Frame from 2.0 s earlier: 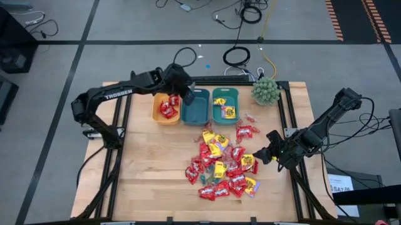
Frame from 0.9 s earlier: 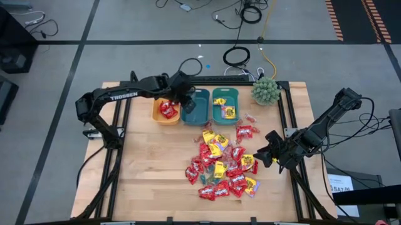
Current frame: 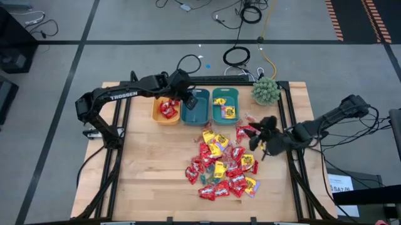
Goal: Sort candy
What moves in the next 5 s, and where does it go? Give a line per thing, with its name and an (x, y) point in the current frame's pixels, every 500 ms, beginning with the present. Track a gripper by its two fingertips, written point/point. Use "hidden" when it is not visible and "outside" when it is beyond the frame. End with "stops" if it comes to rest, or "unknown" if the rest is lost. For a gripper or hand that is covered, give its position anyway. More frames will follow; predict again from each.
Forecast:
robot's left gripper: (189, 95)/(193, 98) (190, 96)/(194, 99) (191, 96)/(195, 98) (191, 96)/(195, 99) (193, 98)/(197, 100) (198, 97)/(202, 99) (196, 97)/(198, 101) (185, 106)/(188, 111) (183, 120)/(185, 126) (183, 124)/(185, 130) (170, 123)/(171, 129)
robot's right gripper: (243, 128)/(248, 123) (215, 103)/(221, 98) (200, 98)/(206, 94) (200, 95)/(201, 93) (200, 97)/(200, 97) (202, 104)/(202, 104) (214, 102)/(214, 102) (239, 116)/(241, 114) (255, 134)/(260, 130) (254, 152)/(260, 147) (246, 159)/(253, 155)

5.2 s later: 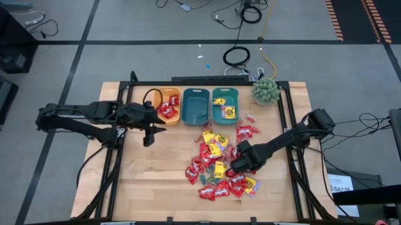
robot's left gripper: (166, 123)/(166, 129) (162, 124)/(163, 130) (162, 123)/(163, 130) (161, 112)/(163, 118) (160, 110)/(162, 116) (158, 109)/(160, 115) stops
robot's right gripper: (244, 161)/(250, 158) (251, 157)/(252, 157) (255, 133)/(255, 133) (231, 97)/(232, 97) (224, 94)/(228, 93) (224, 94)/(232, 90) (231, 100)/(240, 97) (219, 120)/(227, 115) (216, 142)/(225, 138) (220, 145)/(224, 143) (225, 138)/(225, 138)

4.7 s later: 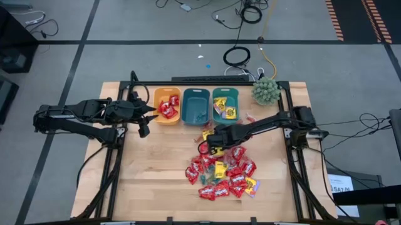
yellow candy packet 3: (209, 136) (209, 137) (209, 137) (209, 137) (209, 137) (209, 137) hidden hidden (221, 116) (223, 98) (224, 101)
robot's right gripper: (222, 144)/(222, 143) (227, 123)/(227, 123) (229, 99)/(230, 99) (227, 97)/(235, 96) (224, 106)/(231, 103) (214, 132)/(220, 129) (212, 140)/(217, 138) (219, 141)/(220, 141) (225, 116)/(225, 116) (230, 102)/(230, 102) (231, 100)/(231, 100)

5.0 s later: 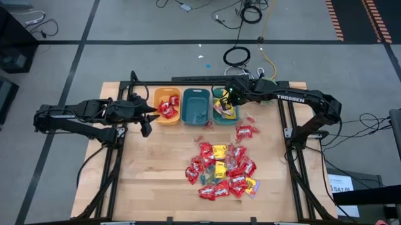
yellow candy packet 3: (224, 101) (226, 106) (228, 111) stops
red candy in clear wrapper 1: (199, 139) (199, 139) (199, 139) (199, 139) (199, 139) (199, 139) (199, 139) (198, 137) (198, 135) (198, 135) (203, 131)
robot's left gripper: (157, 109)/(160, 115) (153, 104)/(157, 110) (151, 100)/(158, 111) (151, 101)/(158, 111) (151, 101)/(158, 111) (151, 102)/(158, 112) (153, 105)/(159, 116) stops
robot's right gripper: (231, 100)/(231, 100) (230, 101)/(234, 99) (231, 105)/(239, 101) (224, 113)/(231, 108) (214, 130)/(221, 125) (208, 146)/(216, 142) (200, 143)/(207, 140) (199, 138)/(206, 135) (199, 131)/(207, 128) (200, 133)/(201, 133) (204, 131)/(204, 131)

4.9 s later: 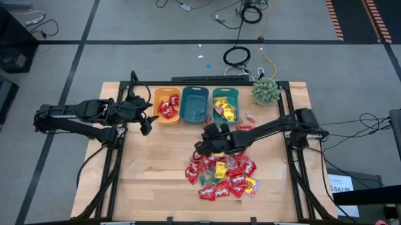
red candy in clear wrapper 1: (202, 134) (203, 109) (192, 102) (192, 104) (191, 108) (191, 108) (191, 108) (191, 108) (191, 108) (191, 108) hidden
red candy in clear wrapper 2: hidden (206, 128) (206, 128) (206, 128) (206, 128) (206, 128) hidden hidden hidden hidden (189, 109)
robot's right gripper: (203, 133)/(203, 133) (206, 105)/(206, 104) (197, 97)/(197, 97) (193, 98)/(198, 96) (196, 102)/(201, 98) (213, 125)/(216, 118) (207, 139)/(209, 132) (206, 131)/(208, 127) (209, 130)/(210, 128) (205, 118)/(205, 118) (187, 93)/(187, 92)

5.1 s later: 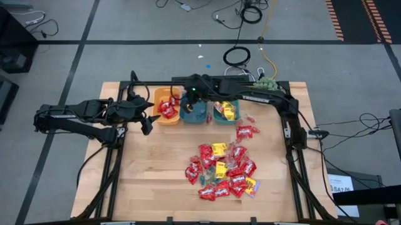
yellow candy packet 1: (219, 107) (219, 107) (220, 107) hidden hidden hidden hidden (227, 106) stops
yellow candy packet 2: (228, 109) (228, 109) (229, 109) (230, 109) (233, 110) (235, 110) stops
yellow candy packet 3: (229, 112) (229, 112) (229, 112) (231, 112) (233, 112) (235, 112) (237, 111) stops
red candy in clear wrapper 3: (209, 118) (209, 118) (209, 118) hidden hidden hidden hidden hidden (196, 112) stops
green plastic bin: (226, 105) (226, 105) (226, 105) (228, 104) (229, 104) (231, 103) (232, 103) stops
robot's right gripper: (186, 94)/(187, 93) (193, 99)/(199, 94) (196, 110)/(201, 103) (208, 129)/(210, 121) (208, 127)/(209, 119) (209, 124)/(210, 117) (209, 121)/(210, 120) (216, 117)/(216, 117) (190, 99)/(190, 99) (192, 101)/(196, 96) (216, 102)/(221, 98)

